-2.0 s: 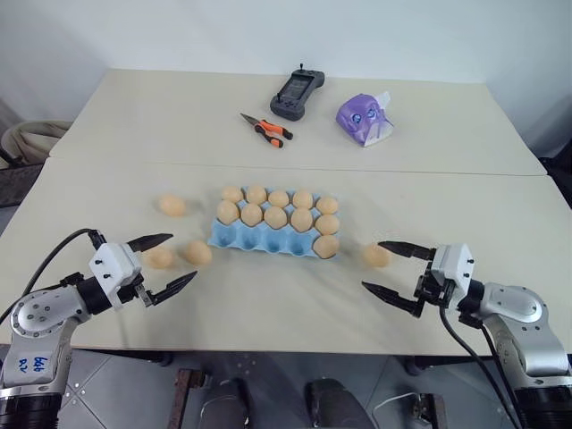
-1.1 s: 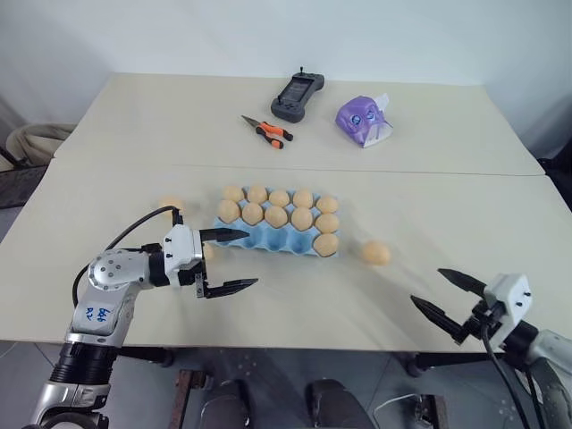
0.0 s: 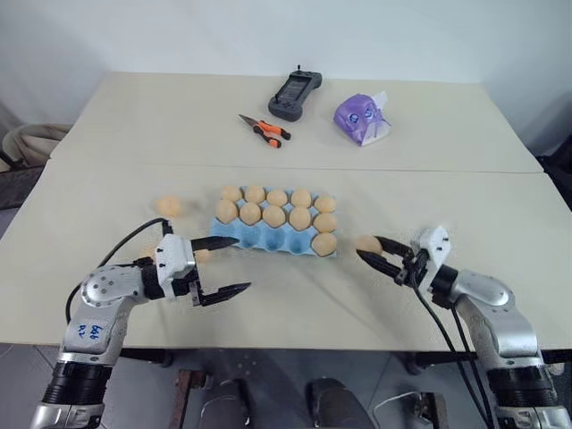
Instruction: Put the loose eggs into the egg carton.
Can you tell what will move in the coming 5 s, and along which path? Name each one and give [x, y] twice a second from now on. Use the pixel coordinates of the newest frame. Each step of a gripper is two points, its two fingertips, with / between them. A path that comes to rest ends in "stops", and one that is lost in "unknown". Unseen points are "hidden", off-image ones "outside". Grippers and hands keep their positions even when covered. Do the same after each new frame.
brown egg: [368, 246] [323, 242] [300, 238] [299, 240] [304, 241] stops
brown egg: [197, 252] [196, 251] [197, 251] [198, 251] [203, 248] [209, 237] [215, 226] [265, 229] [284, 238] stops
brown egg: [169, 206] [168, 206] [169, 206] [170, 207] [177, 204] [181, 203] [184, 201] [184, 204] [186, 202] [179, 204] [181, 204]
left gripper: [240, 240]/[251, 283] [222, 238]/[239, 277] [187, 240]/[213, 273] [125, 253]/[162, 277] [172, 234]/[201, 262] [194, 223]/[216, 248] [216, 213]/[230, 235] [273, 215]/[282, 239] [290, 217]/[299, 251] [214, 218]/[234, 254] [118, 263]/[156, 282]
right gripper: [374, 237]/[356, 250] [325, 226]/[308, 252] [318, 218]/[301, 252] [367, 237]/[353, 278] [360, 250]/[349, 292] [358, 250]/[347, 292] [356, 251]/[344, 292] [359, 253]/[344, 291] [364, 252]/[347, 291] [356, 248]/[341, 290] [350, 242]/[340, 287]

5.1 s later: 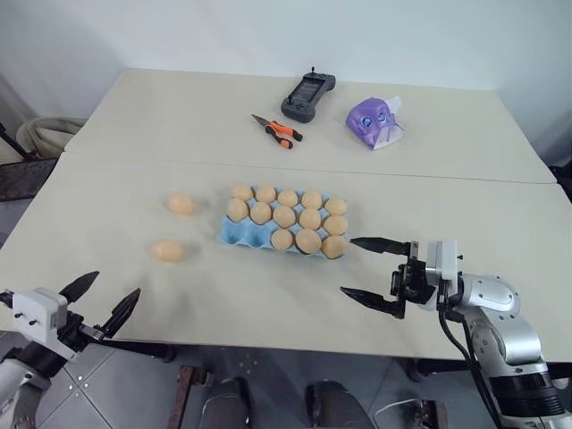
brown egg: [167, 250] [167, 250] [166, 250] [231, 228] [253, 230] [257, 233] [257, 234] [256, 235] [256, 234] stops
brown egg: [181, 204] [181, 204] [178, 205] [184, 202] [181, 204] [181, 204] [182, 204] [182, 202] [192, 193] [198, 187] [203, 181]
left gripper: [99, 272]/[140, 288] [149, 242]/[185, 259] [157, 241]/[189, 252] [227, 217]/[249, 235] [255, 212]/[270, 237] [212, 209]/[238, 231] [169, 205]/[202, 219] [155, 193]/[189, 201] [180, 192]/[203, 198] [176, 191]/[201, 199] [170, 188]/[206, 200]
right gripper: [349, 240]/[340, 287] [349, 247]/[338, 291] [348, 246]/[334, 290] [358, 248]/[343, 288] [365, 248]/[346, 288] [368, 246]/[349, 285] [372, 243]/[352, 282] [374, 243]/[353, 282] [369, 245]/[349, 283] stops

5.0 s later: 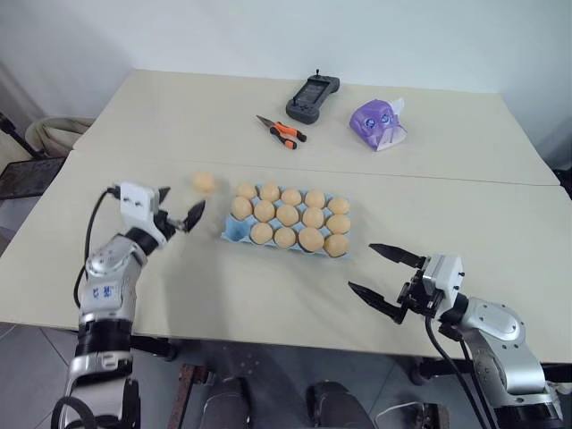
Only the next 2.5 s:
brown egg: [203, 181] [199, 184] [198, 189] [210, 202] [230, 220] [230, 229]
left gripper: [170, 188]/[206, 200] [178, 180]/[209, 184] [190, 187]/[216, 188] [204, 191]/[229, 205] [225, 205]/[241, 229] [187, 214]/[208, 246]

